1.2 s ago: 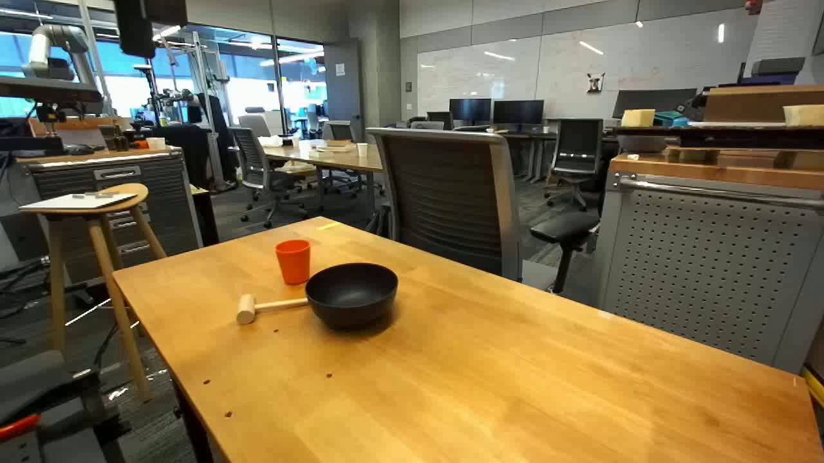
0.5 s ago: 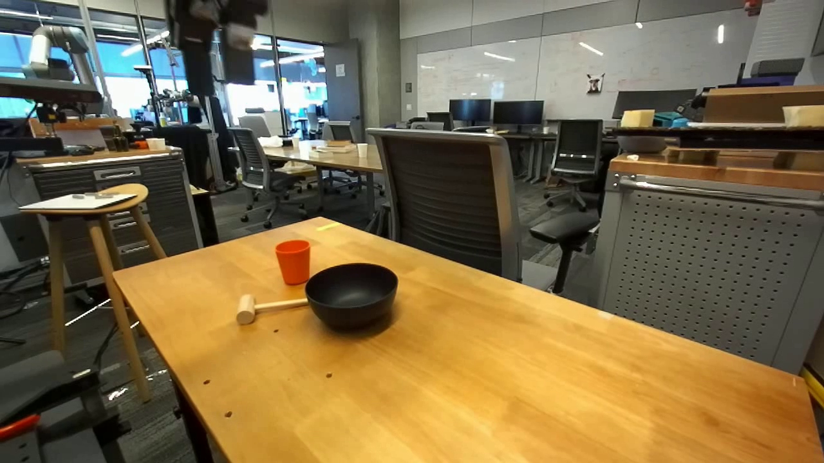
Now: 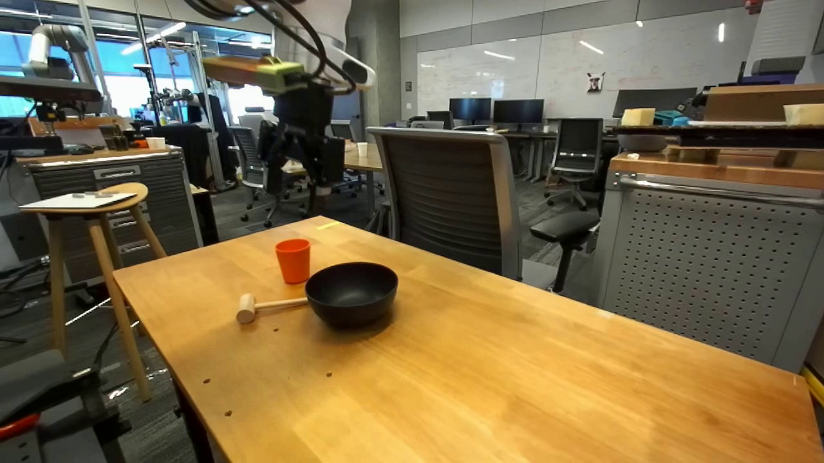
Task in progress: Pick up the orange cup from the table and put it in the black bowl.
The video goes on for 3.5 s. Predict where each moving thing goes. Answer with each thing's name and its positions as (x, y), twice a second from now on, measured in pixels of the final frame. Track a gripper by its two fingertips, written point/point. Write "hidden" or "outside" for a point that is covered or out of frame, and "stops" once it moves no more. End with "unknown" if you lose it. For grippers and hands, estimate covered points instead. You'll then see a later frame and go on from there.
orange cup: (294, 261) (294, 261) (296, 260) (299, 259) (310, 254) (324, 257) (333, 272) (339, 283)
gripper: (316, 212)/(276, 197) (330, 251)/(293, 236) (337, 262)/(302, 250) (336, 266)/(315, 258) (313, 265)/(311, 264) (365, 236)/(363, 235) (376, 259)/(374, 258) (349, 295)/(346, 292)

